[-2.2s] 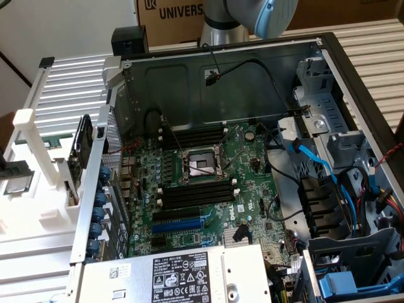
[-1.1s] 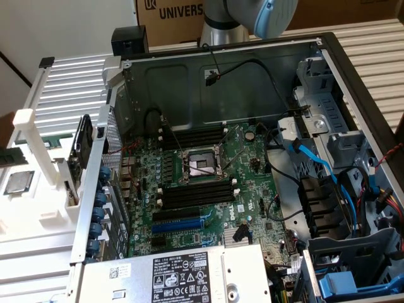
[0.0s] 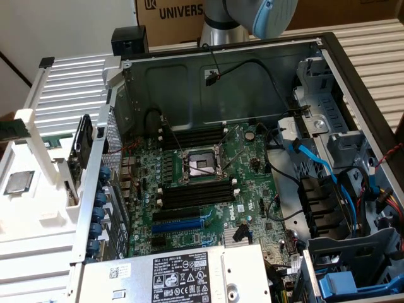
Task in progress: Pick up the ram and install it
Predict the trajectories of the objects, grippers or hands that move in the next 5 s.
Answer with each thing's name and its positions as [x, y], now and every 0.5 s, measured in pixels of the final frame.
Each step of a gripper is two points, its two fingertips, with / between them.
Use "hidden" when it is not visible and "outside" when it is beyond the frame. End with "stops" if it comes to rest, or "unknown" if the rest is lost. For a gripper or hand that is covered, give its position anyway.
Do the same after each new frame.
green RAM stick: [0, 131] [0, 124] [2, 115] [3, 103] [3, 87] [9, 81] [16, 74] [27, 70] [39, 67] [52, 65] [68, 61]
black robot gripper: outside [1, 122]/[2, 119] [6, 113]/[7, 110] [9, 100]/[10, 97] [9, 84]/[11, 81] [17, 77]/[18, 74] [25, 71]/[26, 68] [37, 67]/[38, 64] [49, 64]/[50, 61] [62, 61]/[63, 57] [78, 57]/[79, 54]

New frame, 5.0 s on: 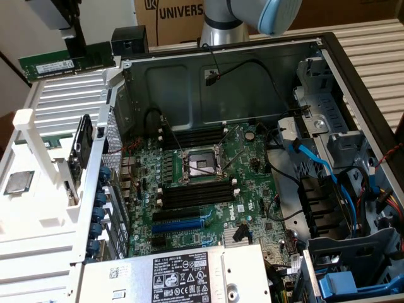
green RAM stick: [68, 61] [80, 57] [93, 52] [109, 48] [126, 47] [141, 46] [156, 46] [171, 46] [184, 47] [191, 49] [196, 52]
black robot gripper: [78, 57]/[79, 54] [90, 52]/[91, 49] [104, 47]/[104, 43] [120, 43]/[120, 40] [138, 42]/[139, 39] [153, 42]/[154, 38] [168, 41]/[169, 38] [183, 41]/[183, 38] [196, 42]/[196, 39] [203, 45]/[203, 42] [209, 49]/[209, 45]

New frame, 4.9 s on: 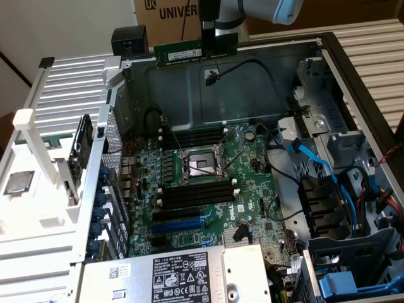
green RAM stick: [196, 51] [196, 60] [197, 69] [197, 78] [197, 85] [197, 88] [197, 91] [196, 94] [196, 96] [195, 97] [195, 99]
black robot gripper: [209, 47]/[209, 44] [209, 56]/[209, 53] [209, 66]/[209, 62] [209, 75]/[209, 72] [210, 82]/[210, 79] [209, 85]/[209, 82] [209, 88]/[209, 85] [209, 92]/[209, 88] [209, 93]/[209, 90] stops

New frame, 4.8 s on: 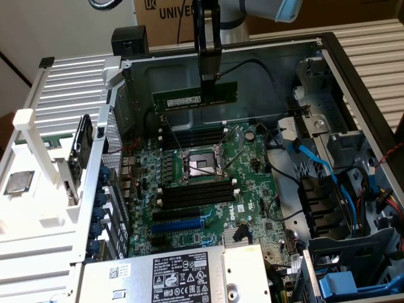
green RAM stick: [195, 98] [194, 102] [194, 105] [194, 108] [194, 112] [194, 113] [194, 116] [194, 121] [194, 126] [194, 130] [195, 136]
black robot gripper: [208, 95]/[208, 92] [207, 98]/[207, 95] [207, 102]/[207, 99] [206, 105]/[206, 102] [206, 109]/[206, 105] [206, 110]/[206, 107] [206, 114]/[206, 110] [206, 118]/[206, 115] [206, 123]/[206, 120] [206, 128]/[206, 125] [207, 132]/[207, 129]

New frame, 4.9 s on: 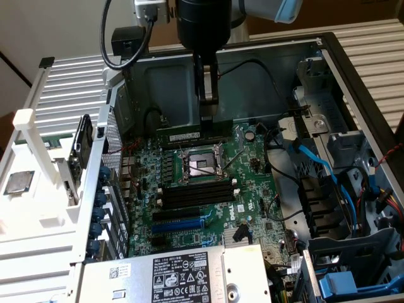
green RAM stick: [195, 134] [196, 140] [197, 145] [198, 150] [198, 154] [198, 158] [199, 162] [199, 168] [199, 172] stops
black robot gripper: [207, 131]/[207, 128] [208, 137]/[208, 134] [209, 143]/[209, 140] [210, 148]/[210, 145] [210, 152]/[210, 149] [210, 156]/[210, 153] [210, 160]/[210, 157] [210, 166]/[210, 163] [211, 170]/[211, 167] stops

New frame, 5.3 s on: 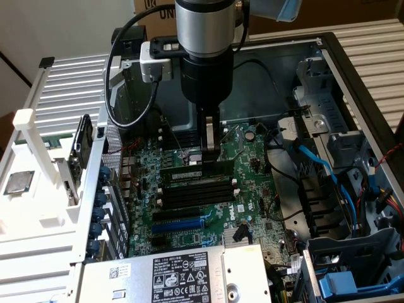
green RAM stick: [197, 173] [197, 173] [197, 173] [197, 173] [197, 173] [197, 175] [197, 177] [197, 178] [198, 179] stops
black robot gripper: [208, 171]/[208, 168] [208, 171]/[208, 168] [208, 171]/[208, 168] [208, 171]/[208, 168] [208, 172]/[208, 168] [208, 173]/[208, 170] [208, 175]/[208, 172] [208, 177]/[208, 173] [208, 178]/[208, 174] stops

